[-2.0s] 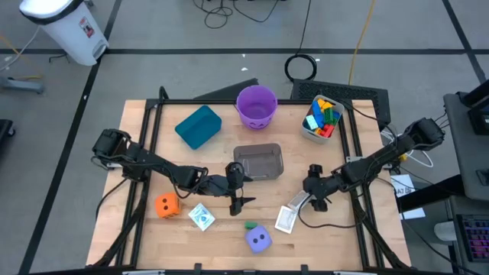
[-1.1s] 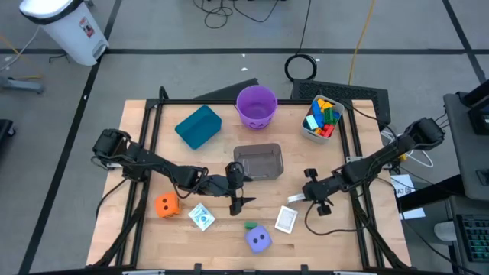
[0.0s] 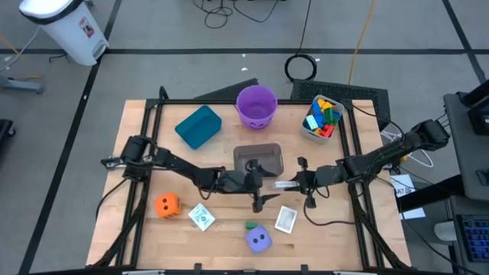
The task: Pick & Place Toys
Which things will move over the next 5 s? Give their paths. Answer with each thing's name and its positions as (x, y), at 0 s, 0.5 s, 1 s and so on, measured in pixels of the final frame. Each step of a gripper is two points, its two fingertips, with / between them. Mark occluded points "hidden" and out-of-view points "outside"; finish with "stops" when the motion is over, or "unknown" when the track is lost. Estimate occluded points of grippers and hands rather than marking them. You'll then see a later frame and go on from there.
white card deck box: (287, 184) (279, 174) (270, 165) (258, 162) (254, 171) (250, 173) stops
white card deck box: (286, 219) (286, 219) (286, 219) (286, 219) (286, 219) (286, 219) (285, 216) (283, 210) (280, 200) stops
robot's left gripper: (277, 175)/(280, 194) (282, 184)/(282, 188) (267, 164)/(268, 167) (257, 158)/(258, 160) (255, 156)/(260, 162) (252, 148)/(255, 156) (248, 165)/(251, 175) stops
robot's right gripper: (285, 188)/(285, 187) (285, 189)/(285, 186) (293, 186)/(293, 182) (294, 185)/(293, 182) (293, 185)/(293, 182) (293, 189)/(292, 186) (293, 227)/(289, 221) (287, 213)/(284, 207) (285, 197)/(285, 190) (284, 210)/(282, 204) (290, 208)/(290, 208)

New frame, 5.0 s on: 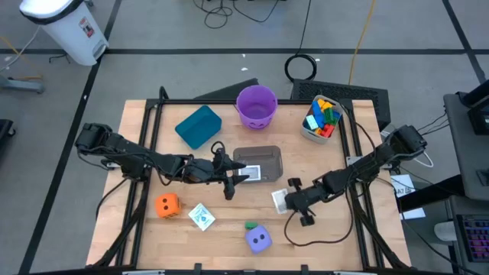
white card deck box: (282, 201) (301, 182) (303, 177) (304, 173) (304, 173) (302, 173) (293, 168) (287, 170) (281, 170) (266, 166) (254, 167)
robot's left gripper: (246, 166)/(250, 176) (246, 165)/(250, 175) (246, 165)/(249, 175) (246, 166)/(249, 175) (245, 166)/(249, 176) (246, 165)/(250, 174) (261, 160)/(266, 169) (283, 169)/(287, 178) (285, 172)/(286, 175) (263, 168)/(265, 170) (256, 164)/(258, 167)
robot's right gripper: (290, 208)/(290, 208) (309, 185)/(309, 185) (301, 185)/(302, 172) (306, 182)/(309, 165) (304, 185)/(305, 170) (299, 183)/(299, 170) (287, 173)/(288, 159) (280, 177)/(282, 163) (279, 179)/(282, 163) (288, 174)/(294, 158) (289, 173)/(294, 158)

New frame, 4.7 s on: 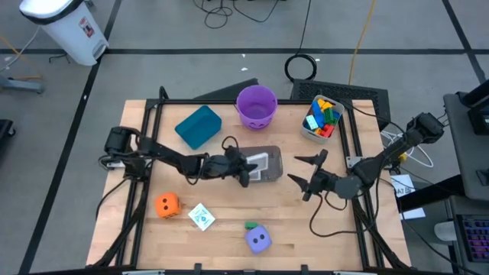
white card deck box: (257, 163) (252, 170) (249, 173) stops
blue and white card deck box: (202, 217) (202, 217) (202, 217) (202, 217) (202, 216) (203, 214) (204, 212) (204, 210) (204, 207) stops
robot's left gripper: (256, 163)/(258, 165) (255, 162)/(259, 168) (254, 159)/(259, 166) (257, 179)/(257, 190) (247, 208)/(244, 222) (207, 223)/(209, 235) (201, 222)/(205, 233) (223, 205)/(224, 217) (220, 198)/(220, 210) (217, 194)/(222, 205) (213, 188)/(217, 204)

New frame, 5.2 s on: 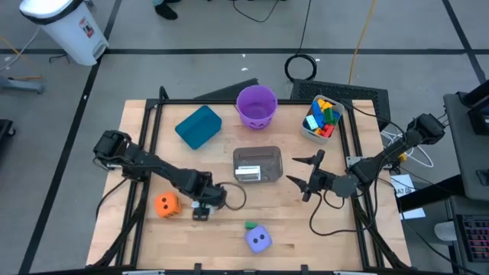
blue and white card deck box: (202, 205) hidden hidden hidden hidden hidden hidden hidden hidden (253, 159) (256, 160)
robot's left gripper: (208, 190)/(206, 208) (206, 191)/(203, 208) (206, 192)/(204, 210) (202, 197)/(199, 214) (203, 189)/(200, 206) (208, 185)/(205, 202) (208, 187)/(208, 203) (219, 194)/(220, 209) (244, 169)/(245, 187) (250, 145)/(255, 163) (250, 152)/(255, 169)

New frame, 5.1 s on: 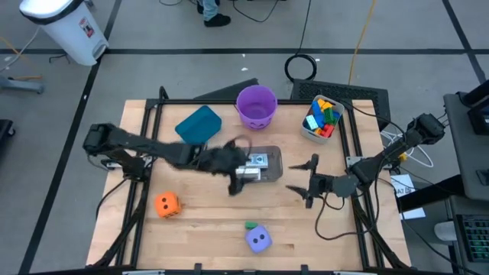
purple foam die: (258, 239) (258, 239) (258, 233) (259, 210) stops
green block: (251, 225) (251, 225) (249, 221) (244, 204) (244, 202) (243, 203) (242, 202) (243, 199) (247, 198) stops
robot's left gripper: (251, 159)/(255, 178) (242, 167)/(247, 185) (243, 169)/(247, 187) (242, 169)/(246, 187) (241, 170)/(246, 188) (241, 190)/(245, 208) (241, 190)/(245, 207) (238, 201)/(238, 204) (246, 199)/(246, 203) stops
robot's right gripper: (286, 183)/(289, 167) (275, 241)/(267, 225) (260, 237)/(258, 235) (265, 206)/(265, 206) (269, 209)/(269, 208) (271, 209)/(271, 209) (271, 209)/(271, 209) (277, 201)/(277, 201) (280, 189)/(280, 188) (259, 207)/(256, 189) (250, 206)/(247, 193)

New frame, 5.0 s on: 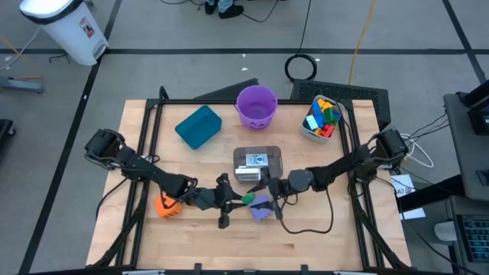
purple foam die: (261, 207) (261, 207) (261, 207) (261, 207) (261, 207) (261, 207) (261, 207) (259, 203) (258, 199) (263, 200) (275, 202)
green block: (248, 199) (248, 202) (270, 183) (302, 134) (312, 122) (316, 125) stops
robot's right gripper: (250, 206)/(247, 193) (250, 204)/(249, 200) (269, 189)/(269, 188) (302, 135)/(303, 134) (320, 123)/(323, 121) (296, 141)/(303, 132) (289, 211)/(285, 193) (262, 215)/(257, 201) (263, 206)/(260, 197) (265, 207)/(263, 200) (284, 205)/(282, 198)

